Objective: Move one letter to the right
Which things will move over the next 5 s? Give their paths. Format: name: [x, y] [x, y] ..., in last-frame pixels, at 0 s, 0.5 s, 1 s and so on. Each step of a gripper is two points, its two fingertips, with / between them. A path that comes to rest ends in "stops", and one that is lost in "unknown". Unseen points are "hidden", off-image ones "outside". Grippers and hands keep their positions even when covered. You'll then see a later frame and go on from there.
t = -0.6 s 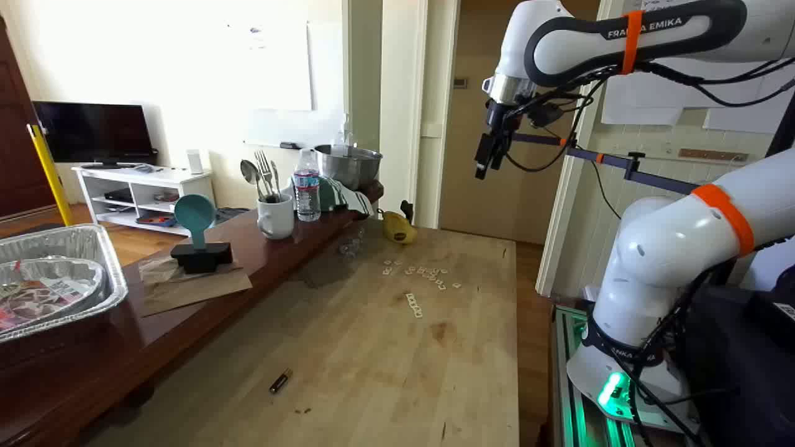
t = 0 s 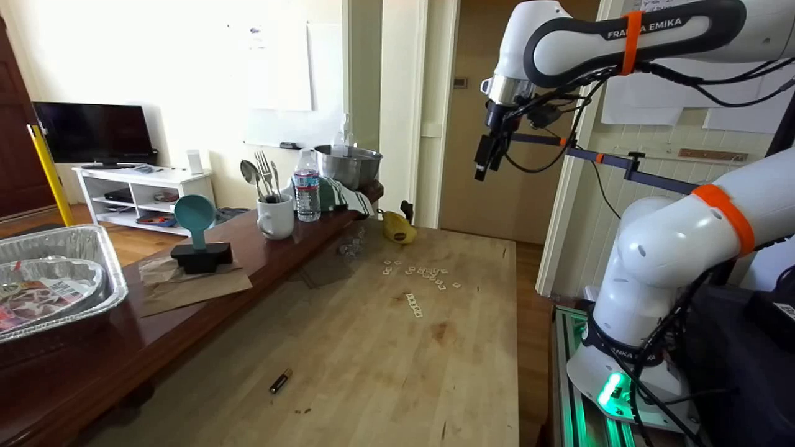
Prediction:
gripper: [492, 171]/[479, 180] [464, 200]/[462, 214] [441, 219]/[448, 234] [431, 236]/[439, 252] [430, 235]/[438, 251] [422, 244]/[430, 261] [423, 269]/[427, 277] [423, 283]/[424, 283] [419, 288]/[419, 288] [414, 291]/[414, 291] [409, 296]/[409, 296]

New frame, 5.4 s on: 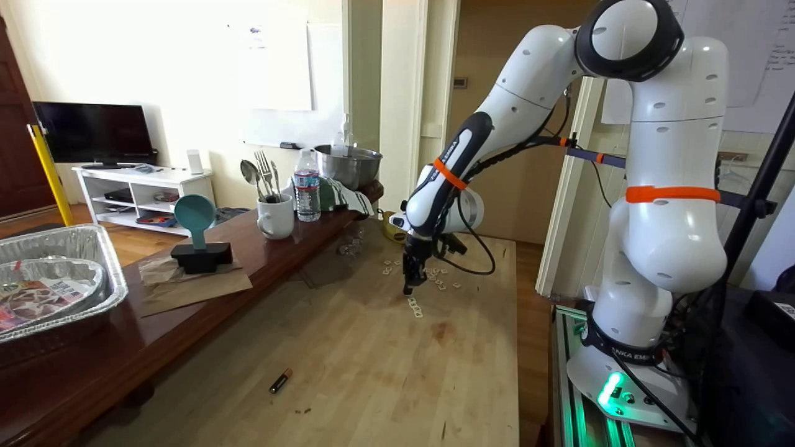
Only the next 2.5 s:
small cream letter tile: [409, 294] [417, 282] [420, 274] [413, 271] stops
gripper: [407, 293]/[407, 293] [417, 281]/[417, 281] [423, 274]/[423, 274] [411, 272]/[411, 272] [415, 285]/[419, 296] [413, 285]/[424, 302]

